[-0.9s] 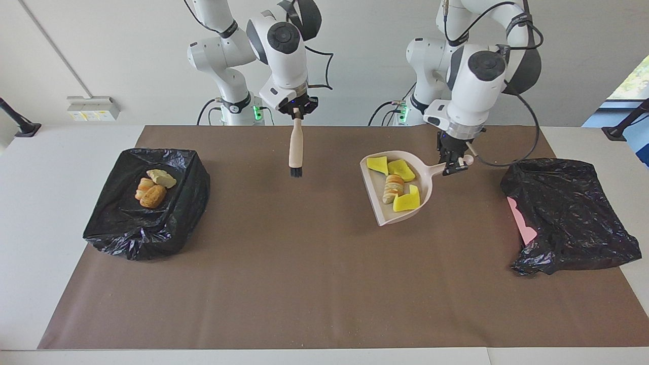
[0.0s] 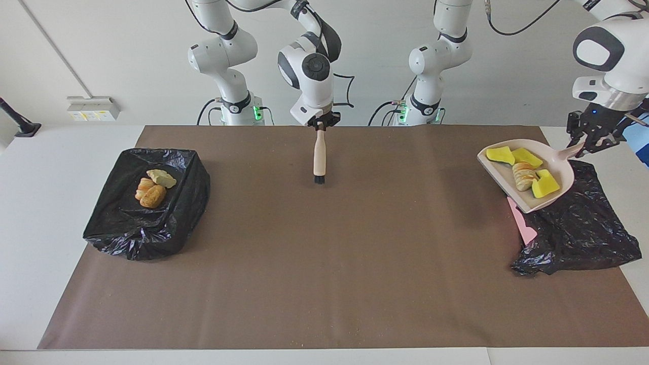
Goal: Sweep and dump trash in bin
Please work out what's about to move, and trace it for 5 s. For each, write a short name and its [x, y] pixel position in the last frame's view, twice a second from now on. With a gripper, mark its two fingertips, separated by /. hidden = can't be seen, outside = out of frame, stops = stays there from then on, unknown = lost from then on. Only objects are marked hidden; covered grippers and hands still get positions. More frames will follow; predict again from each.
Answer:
pink dustpan: [528, 173] [598, 175] [611, 185] [614, 171] [585, 173] [523, 199] [451, 222] [375, 240] [335, 250] [325, 254] [321, 252]
yellow sponge piece: [500, 155] [562, 157] [548, 192] [536, 189] [536, 189] hidden [536, 189] stops
yellow sponge piece: [527, 158] [594, 158] [575, 177] [558, 191] [558, 191] hidden [558, 191] stops
yellow and green sponge piece: [546, 185] [615, 186] [604, 204] [580, 230] stops
croissant piece: [524, 176] [591, 178] [576, 201] [555, 215] [557, 215] hidden [557, 215] stops
robot's left gripper: [576, 148]/[584, 155] outside outside outside [631, 127]/[642, 134] [548, 155]/[559, 160] [460, 176]/[471, 178] [374, 198]/[384, 199] [337, 203]/[346, 205] [324, 210]/[333, 212] [319, 210]/[329, 211]
robot's right gripper: [317, 129]/[324, 129] [317, 133]/[324, 133] [317, 137]/[324, 137] [314, 136]/[328, 136] [311, 139]/[335, 139] [295, 142]/[322, 141] [263, 135]/[294, 137] [232, 126]/[264, 130] [195, 109]/[229, 113] [139, 108]/[173, 112] [121, 115]/[155, 119]

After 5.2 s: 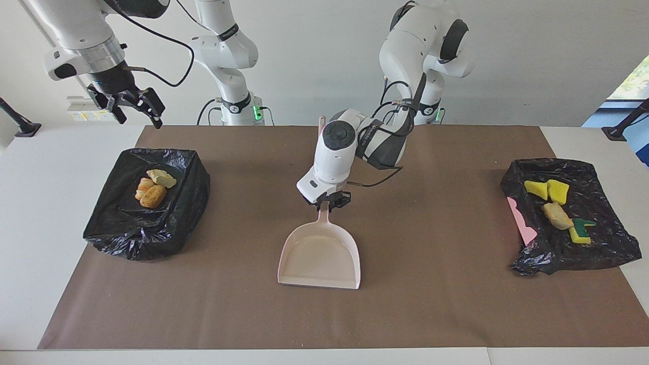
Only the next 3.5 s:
robot's left gripper: [319, 209]/[329, 210] [321, 204]/[348, 206] [386, 173]/[418, 174] [457, 140]/[492, 144] [496, 112]/[533, 116] [502, 111]/[541, 116] [498, 107]/[536, 111] [496, 107]/[534, 111]
robot's right gripper: [125, 122]/[159, 127] [130, 124]/[164, 128] [142, 124]/[178, 126] stops

